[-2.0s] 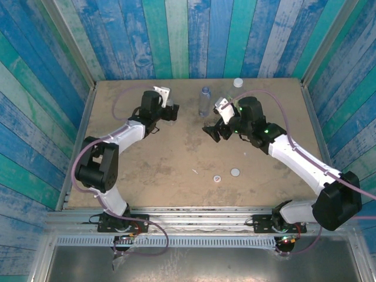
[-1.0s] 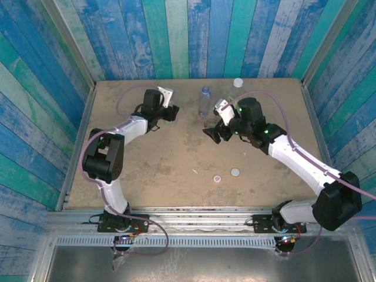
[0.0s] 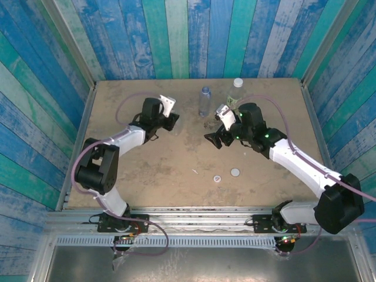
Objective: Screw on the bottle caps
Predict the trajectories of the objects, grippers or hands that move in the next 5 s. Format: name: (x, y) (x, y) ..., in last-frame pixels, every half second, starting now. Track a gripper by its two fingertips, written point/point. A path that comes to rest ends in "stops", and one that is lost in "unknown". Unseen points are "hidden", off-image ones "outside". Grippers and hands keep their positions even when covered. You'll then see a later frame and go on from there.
clear plastic bottle: (175, 122) (197, 148) (199, 152) (200, 153) (200, 153) (200, 153) (200, 154) (198, 155) (197, 155) stops
robot's left gripper: (172, 113)/(179, 117) (198, 140)/(202, 147) (200, 145)/(206, 161) (195, 146)/(203, 164) (196, 148)/(204, 165) (199, 145)/(206, 162) (202, 148)/(206, 159) (196, 152)/(201, 163) stops
robot's right gripper: (205, 136)/(219, 120) (222, 136)/(241, 125) (230, 131)/(249, 127) (227, 138)/(244, 131) (227, 142)/(244, 133) (228, 143)/(244, 134) (228, 143)/(245, 134) (227, 155)/(245, 149) (228, 173)/(242, 169) (231, 174)/(240, 171) (231, 173)/(239, 171)

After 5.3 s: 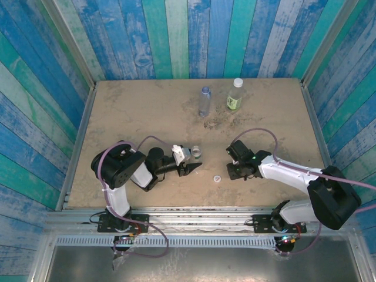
robot's right gripper: (230, 172)/(238, 170) (229, 172)/(239, 170) (229, 171)/(237, 169) (220, 160)/(228, 156) (202, 150)/(208, 145) (194, 152)/(201, 147) (193, 152)/(199, 147) (193, 154)/(199, 147) (192, 157)/(199, 148) (191, 154)/(199, 145) (194, 152)/(200, 146)

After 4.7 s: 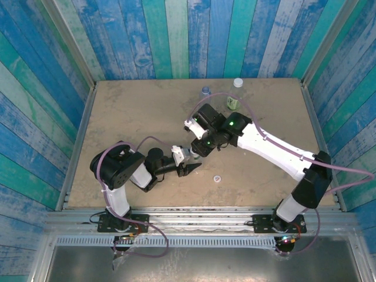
plain white bottle cap: (194, 152) (194, 151) (194, 151) (194, 151) (194, 151) (194, 151) (195, 150) (196, 147) (197, 145) (198, 143) (199, 142)
robot's left gripper: (196, 153)/(201, 164) (196, 153)/(201, 164) (196, 153)/(201, 164) (196, 153)/(201, 164) (196, 153)/(201, 164) (196, 153)/(200, 164) (195, 153)/(199, 165) (197, 147)/(201, 160) (197, 148)/(200, 161) (196, 143)/(201, 162) (198, 145)/(201, 157)
robot's right gripper: (193, 151)/(200, 145) (193, 152)/(200, 146) (192, 148)/(196, 146) (196, 156)/(201, 153) (194, 148)/(199, 144) (196, 153)/(200, 150) (197, 156)/(206, 144) (198, 156)/(200, 138) (193, 155)/(193, 144) (194, 153)/(194, 144) (195, 148)/(196, 139)

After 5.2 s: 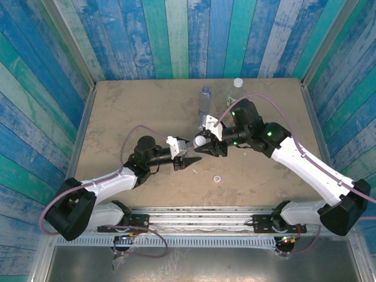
clear plastic bottle: (193, 149) (193, 152) (193, 152) (193, 148) (194, 141) (193, 142) (191, 147) (189, 151) stops
plain white bottle cap: (200, 141) (200, 144) (201, 145) (201, 140) (203, 134) (203, 135) (203, 142) (203, 147) (202, 146) stops
robot's left gripper: (198, 145)/(201, 158) (199, 149)/(201, 162) (199, 150)/(201, 163) (197, 143)/(201, 155) (197, 134)/(202, 146) (194, 139)/(198, 151) (190, 144)/(193, 157) stops
robot's right gripper: (195, 150)/(196, 138) (200, 153)/(200, 140) (200, 152)/(199, 142) (200, 144)/(201, 135) (202, 134)/(208, 130) (213, 150)/(217, 133) (206, 154)/(203, 136) (201, 155)/(198, 143) (201, 151)/(200, 143) (201, 152)/(200, 143) (200, 157)/(205, 143)

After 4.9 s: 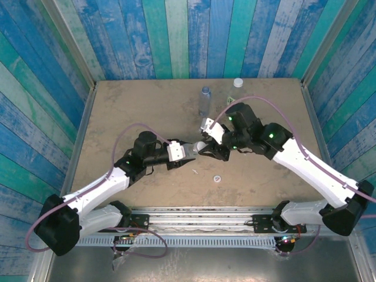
clear plastic bottle: (189, 150) (187, 147) (189, 146) (190, 147) (211, 139) (237, 125) (244, 123) stops
plain white bottle cap: (200, 147) (196, 141) (195, 137) (196, 137) (215, 127) (241, 113) hidden hidden hidden (249, 113) (249, 113)
robot's left gripper: (191, 145)/(194, 158) (192, 142)/(196, 155) (194, 140)/(198, 153) (194, 139)/(199, 156) (192, 130)/(200, 152) (187, 129)/(199, 146) (190, 124)/(203, 139) (191, 113)/(206, 125) (195, 92)/(210, 102) (200, 91)/(214, 101) (204, 94)/(212, 100)
robot's right gripper: (199, 152)/(202, 144) (201, 148)/(209, 130) (191, 144)/(196, 132) (190, 144)/(193, 135) (205, 133)/(211, 126) (237, 114)/(245, 111) (243, 114)/(251, 112) (241, 110)/(258, 105) (243, 110)/(262, 101) (243, 117)/(261, 109) (242, 121)/(260, 113)

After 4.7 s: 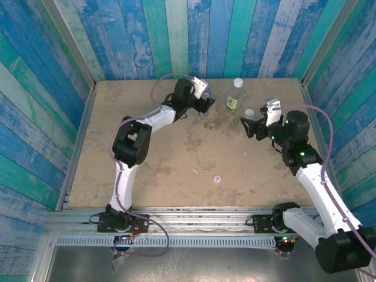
blue-tinted plastic bottle: (204, 102) (205, 102) (204, 120) (203, 137) (202, 149) stops
robot's left gripper: (202, 92)/(214, 101) (205, 94)/(212, 100) (203, 100)/(210, 105) (199, 124)/(204, 131) (204, 141)/(207, 149) (202, 143)/(206, 154) (198, 141)/(206, 159) (199, 138)/(206, 156) (201, 140)/(207, 157) (204, 142)/(208, 154) (205, 143)/(208, 153)
robot's right gripper: (242, 119)/(260, 110) (242, 121)/(259, 114) (242, 122)/(262, 116) (238, 129)/(255, 125) (232, 138)/(249, 132) (231, 139)/(248, 133) (230, 140)/(247, 134) (227, 141)/(244, 136) (227, 141)/(243, 136) (226, 141)/(243, 136) (221, 148)/(238, 142)

